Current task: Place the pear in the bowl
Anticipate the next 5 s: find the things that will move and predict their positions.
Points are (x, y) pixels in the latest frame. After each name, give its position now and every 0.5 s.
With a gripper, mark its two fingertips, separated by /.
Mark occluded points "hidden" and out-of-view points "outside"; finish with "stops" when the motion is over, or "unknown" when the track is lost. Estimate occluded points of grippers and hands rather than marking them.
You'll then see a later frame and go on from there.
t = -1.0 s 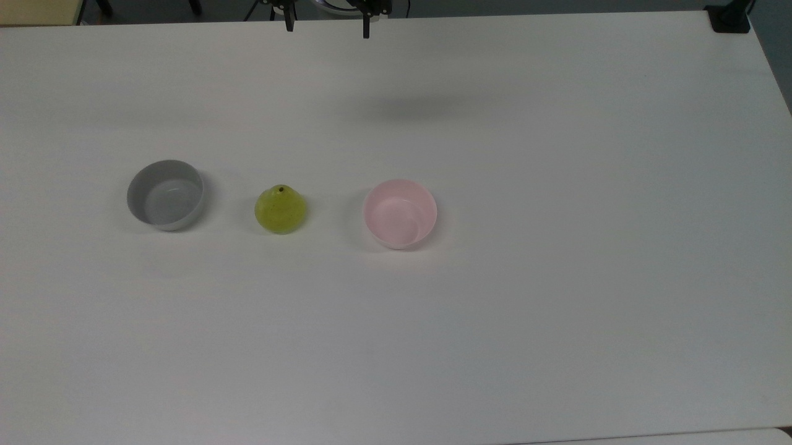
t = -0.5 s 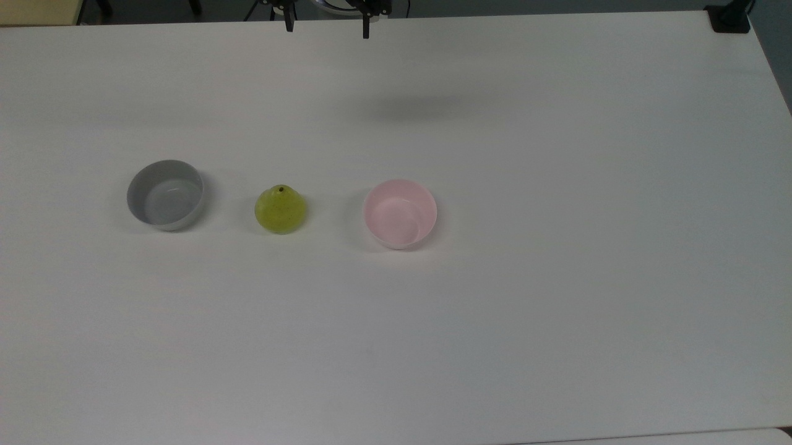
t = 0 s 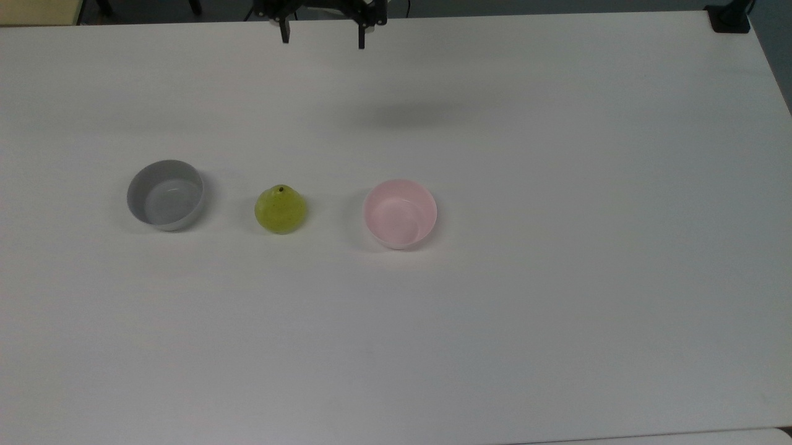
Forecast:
green pear: (281, 209) (281, 209) (281, 209) (281, 209) (281, 209) (278, 207) (277, 191) (282, 156) (340, 149) (383, 176) (401, 200)
gripper: (287, 39)/(356, 41) (253, 103)/(319, 102) (263, 167)/(323, 164) (262, 201)/(318, 199) (258, 212)/(313, 209) (262, 214)/(308, 211) (251, 194)/(300, 193) (246, 148)/(301, 150) (319, 147)/(373, 149) (363, 169)/(414, 169) (389, 203)/(436, 201)

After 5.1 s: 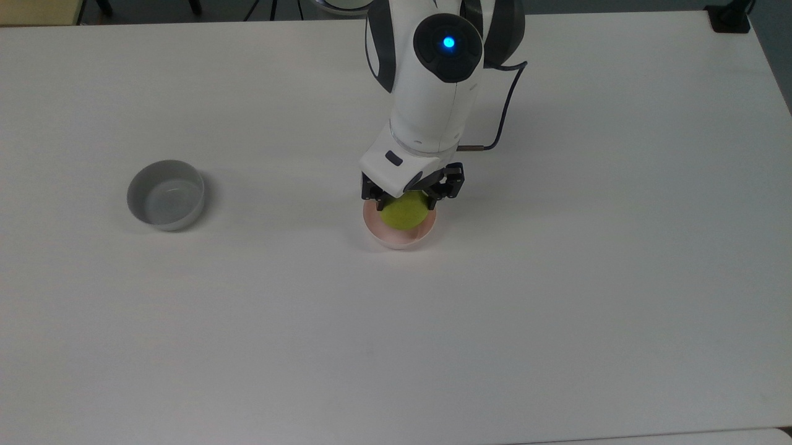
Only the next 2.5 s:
gripper: (389, 204)/(436, 202) (390, 210)/(436, 208) (385, 210)/(440, 207) (371, 192)/(430, 192) (306, 104)/(372, 111) (281, 60)/(349, 68)

